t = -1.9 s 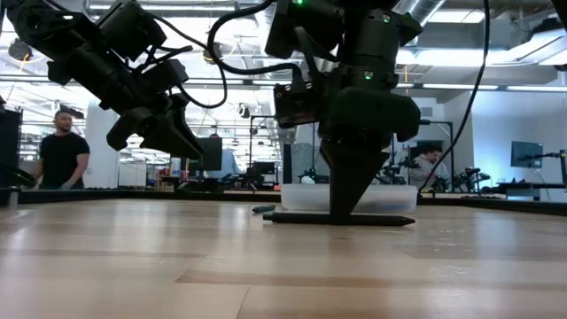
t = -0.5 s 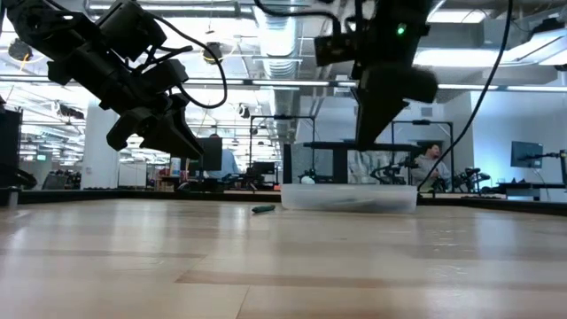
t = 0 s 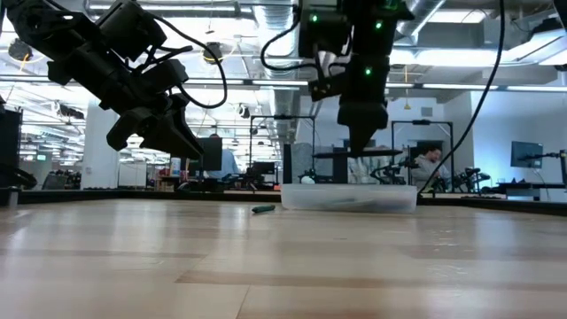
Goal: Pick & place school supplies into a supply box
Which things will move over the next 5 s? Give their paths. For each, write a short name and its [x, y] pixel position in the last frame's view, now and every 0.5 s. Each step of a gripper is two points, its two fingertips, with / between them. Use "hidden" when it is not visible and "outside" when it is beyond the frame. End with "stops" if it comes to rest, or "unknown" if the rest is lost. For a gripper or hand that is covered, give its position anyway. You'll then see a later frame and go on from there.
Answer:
black pen: [357, 154] [355, 156] [354, 204] stops
robot's left gripper: [203, 152]/[199, 156] [203, 152]/[199, 156] [203, 152]/[199, 156] [203, 152]/[199, 155] [204, 150]/[201, 152] [227, 113]/[227, 111] [244, 140]/[247, 139] [257, 172]/[264, 174] [260, 176]/[268, 177] [259, 201]/[269, 203] [248, 212]/[257, 214]
robot's right gripper: [355, 155]/[355, 154] [352, 158]/[353, 157] [342, 160]/[345, 158] [325, 127]/[327, 125] [362, 64]/[360, 66] [402, 27]/[399, 33] [403, 30]/[398, 36] [399, 39]/[394, 43] stops

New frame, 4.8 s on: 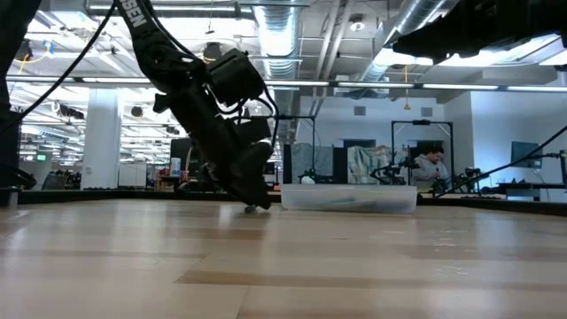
dark green pen: [253, 208] [250, 208] [241, 208] [238, 209] [236, 209] [236, 209] [242, 207] [240, 209] [226, 209] [219, 209] [218, 209]
robot's left gripper: [258, 205]/[267, 207] [244, 214]/[254, 216] [241, 202]/[252, 204] [234, 207]/[244, 208] [228, 209]/[239, 210] [236, 207]/[245, 208] [236, 201]/[246, 203] [234, 202]/[244, 204] [223, 210]/[233, 212] [203, 215]/[209, 219] [201, 217]/[200, 221]
robot's right gripper: [398, 43]/[394, 47] [398, 43]/[394, 47] [398, 43]/[394, 47] [394, 54]/[389, 58] stops

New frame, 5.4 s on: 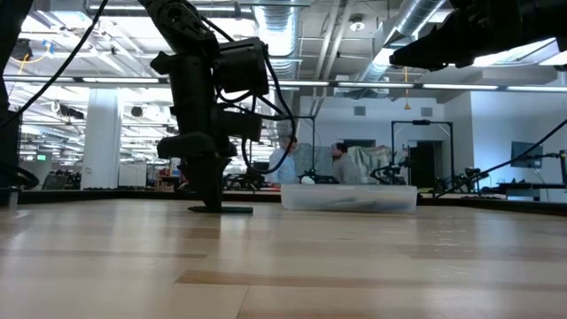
dark green pen: [221, 210] [221, 210] [221, 210] [241, 200] [260, 190] [286, 175] [316, 145] [320, 160] [325, 194] [326, 202] [326, 202]
robot's left gripper: [198, 220]/[198, 221] [204, 219]/[202, 221] [204, 221]/[202, 221] [206, 220]/[205, 221] [220, 214]/[220, 214] [281, 177]/[280, 178] [314, 147]/[314, 147] [316, 167]/[316, 167] [310, 163]/[314, 168] [292, 149]/[289, 151] [259, 147]/[255, 149]
robot's right gripper: [394, 56]/[390, 59] [394, 56]/[390, 59] [394, 56]/[390, 59] [394, 56]/[390, 59] [394, 56]/[390, 59] [394, 57]/[390, 60] [395, 60]/[391, 64] [397, 66]/[392, 69] [396, 67]/[392, 70] [363, 116]/[366, 117] [332, 148]/[337, 148]

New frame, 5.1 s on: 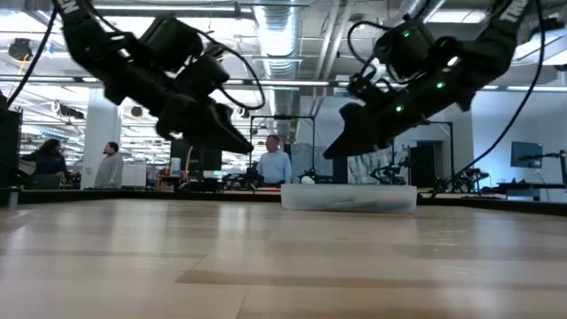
black pen: [354, 204] [354, 204] [361, 206] [367, 208] [374, 210] [375, 211] [375, 211] [375, 211] [379, 212] hidden hidden
dark green pen: [326, 202] [326, 202] [331, 204] [336, 206] [340, 208] [341, 208] [341, 208] [342, 208] [346, 209] hidden hidden
translucent plastic supply box: [349, 198] [349, 198] [355, 199] [360, 200] [365, 202] [366, 202] [366, 202] [366, 202] [369, 202] [393, 206] [399, 207]
robot's left gripper: [253, 149]/[249, 151] [247, 155]/[243, 157] [246, 156]/[243, 158] [244, 159]/[241, 162] [239, 163]/[239, 166] [249, 181]/[251, 184] [252, 185]/[254, 188] [249, 190]/[249, 193] [219, 180]/[220, 184] [218, 179]/[218, 183] [239, 189]/[238, 194]
robot's right gripper: [326, 154]/[330, 155] [320, 180]/[325, 179] [322, 190]/[325, 189] [323, 193]/[321, 191] [311, 168]/[308, 166] [370, 165]/[375, 161] [360, 179]/[368, 177] [355, 196]/[362, 194] [319, 187]/[322, 184] [317, 184]/[314, 181] [327, 167]/[330, 164]

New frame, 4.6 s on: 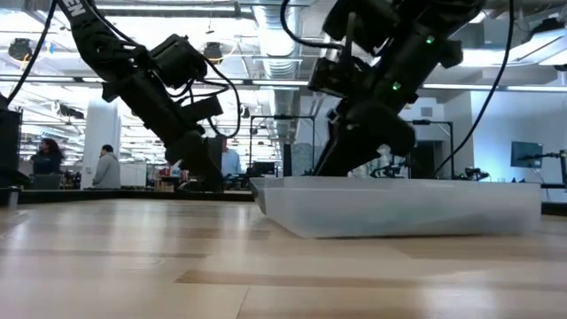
translucent plastic supply box: [399, 207] [399, 207] [399, 207] [399, 207] [394, 207] [390, 206] [386, 206] [383, 206] [380, 205] [377, 205] [373, 205]
grey hinged box lid: [326, 198] [326, 198] [326, 198] [326, 198] [307, 200] [287, 202] [275, 201] [265, 200] [260, 199] [258, 199] [252, 198]
robot's left gripper: [222, 177]/[222, 181] [245, 191]/[244, 196] [257, 180]/[256, 184] [263, 183]/[262, 187] [260, 189]/[256, 192] [244, 208]/[239, 211] [235, 217]/[228, 220] [230, 221]/[222, 223] [232, 220]/[225, 223] [226, 223]/[219, 225] [222, 225]/[214, 227]
robot's right gripper: [316, 182]/[314, 178] [340, 162]/[343, 159] [428, 156]/[428, 158] [553, 203]/[543, 204] [518, 227]/[517, 222] [488, 217]/[490, 210] [477, 223]/[478, 214] [469, 224]/[469, 216] [466, 225]/[467, 219] [455, 222]/[456, 217] [448, 219]/[449, 213]

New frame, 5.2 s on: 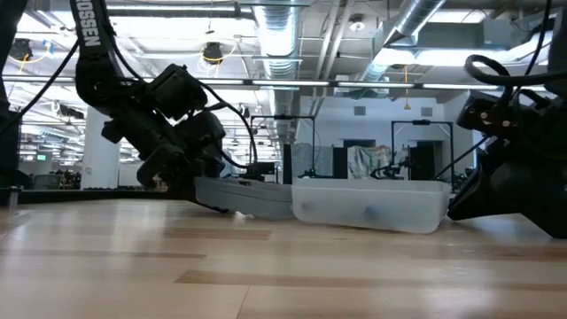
translucent plastic supply box: [371, 205] [372, 205] [373, 206] [373, 206] [374, 206] [374, 206] [382, 206] [387, 206] [375, 206] [356, 204] [348, 204]
grey hinged box lid: [249, 198] [241, 196] [237, 196] [237, 196] [237, 195] [237, 187] [242, 169] [250, 147] [250, 124] [256, 115] [292, 132]
robot's left gripper: [217, 228]/[208, 229] [204, 230]/[195, 231] [201, 226]/[192, 228] [197, 218]/[188, 222] [211, 207]/[201, 210] [222, 195]/[212, 198] [230, 176]/[219, 179] [237, 150]/[225, 153] [245, 141]/[231, 144] [245, 138]/[231, 140] [254, 128]/[242, 130]
robot's right gripper: [444, 219]/[445, 213] [430, 219]/[431, 213] [435, 213]/[436, 207] [438, 218]/[439, 213] [435, 219]/[436, 214] [435, 221]/[436, 215] [434, 220]/[435, 215] [425, 219]/[426, 214] [407, 218]/[408, 213] [387, 210]/[389, 206] [380, 208]/[383, 204]

